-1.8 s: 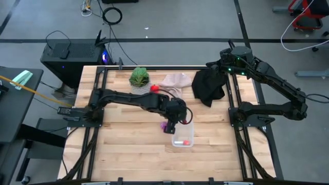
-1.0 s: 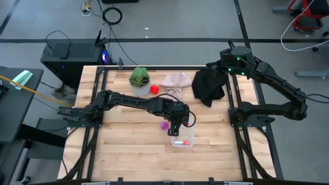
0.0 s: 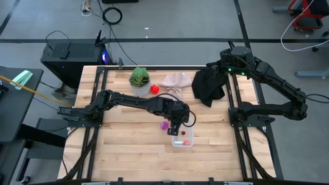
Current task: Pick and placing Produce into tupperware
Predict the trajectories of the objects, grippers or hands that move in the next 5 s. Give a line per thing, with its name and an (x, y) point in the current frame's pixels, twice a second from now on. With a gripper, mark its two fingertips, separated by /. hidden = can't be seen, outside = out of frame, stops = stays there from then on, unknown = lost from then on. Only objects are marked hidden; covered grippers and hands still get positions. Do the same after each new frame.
red cherry: (183, 133) (176, 138) stops
robot's left gripper: (182, 121)/(182, 123) (182, 108)/(183, 111) (203, 94)/(203, 95) (162, 60)/(162, 60) (150, 55)/(150, 55) (151, 65)/(151, 66) (137, 69)/(137, 70) (133, 71)/(133, 71) (127, 72)/(126, 73) stops
robot's right gripper: (206, 65)/(207, 64) (206, 65)/(207, 65) (207, 67)/(207, 66) (207, 67)/(208, 67) (207, 69)/(208, 68) (207, 75)/(207, 75) (190, 88)/(191, 88) (184, 99)/(185, 97) (178, 102)/(184, 97) (177, 105)/(185, 102) (177, 105)/(185, 101)

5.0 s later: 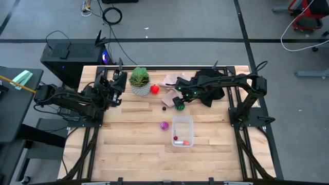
green toy watermelon: (180, 106) (180, 106) (182, 107) (181, 107) (180, 106) hidden (179, 117) (181, 120) (183, 122) (184, 125) (185, 127)
robot's right gripper: (177, 105)/(185, 101) (176, 106)/(185, 103) (176, 107)/(185, 104) (176, 109)/(184, 106) (176, 108)/(183, 105) (169, 107)/(175, 101) (178, 122)/(182, 113) (181, 127)/(184, 118) (184, 131)/(187, 121) (181, 129)/(183, 119) (169, 110)/(173, 101)

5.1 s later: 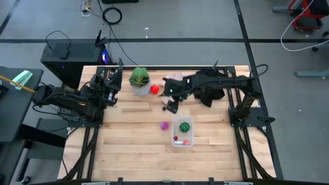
robot's right gripper: (168, 106)/(172, 98) (167, 113)/(168, 105) (165, 112)/(166, 104) (164, 112)/(165, 104) (163, 113)/(164, 105) (162, 112)/(164, 105) (162, 114)/(164, 108) (163, 112)/(164, 109) (163, 113)/(164, 111) (164, 112)/(165, 106) (165, 110)/(168, 105)

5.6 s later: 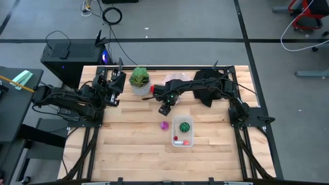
robot's right gripper: (166, 112)/(169, 106) (164, 115)/(168, 109) (165, 116)/(168, 111) (165, 115)/(168, 112) (165, 114)/(167, 112) (166, 115)/(168, 112) (164, 112)/(165, 110) (173, 120)/(174, 117) (172, 122)/(173, 119) (175, 121)/(176, 118) (181, 126)/(182, 123)

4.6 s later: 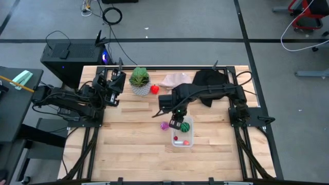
robot's right gripper: (178, 122)/(179, 119) (183, 127)/(184, 124) (182, 131)/(183, 127) (179, 130)/(181, 123) (167, 124)/(169, 118) (162, 122)/(164, 115) (158, 123)/(158, 116) (161, 126)/(158, 115) (163, 130)/(162, 119) (164, 132)/(163, 121) (164, 131)/(163, 123)

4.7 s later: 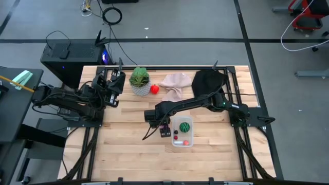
purple toy onion: (164, 126) (164, 125) (164, 122) (171, 124) (173, 123) (181, 121) (185, 123) (185, 127) (185, 131) (181, 135) (179, 136)
robot's right gripper: (164, 131)/(163, 122) (164, 130)/(164, 122) (165, 126)/(164, 118) (170, 130)/(170, 122) (171, 130)/(172, 122) (179, 130)/(180, 122) (184, 132)/(186, 124) (184, 140)/(186, 132) stops

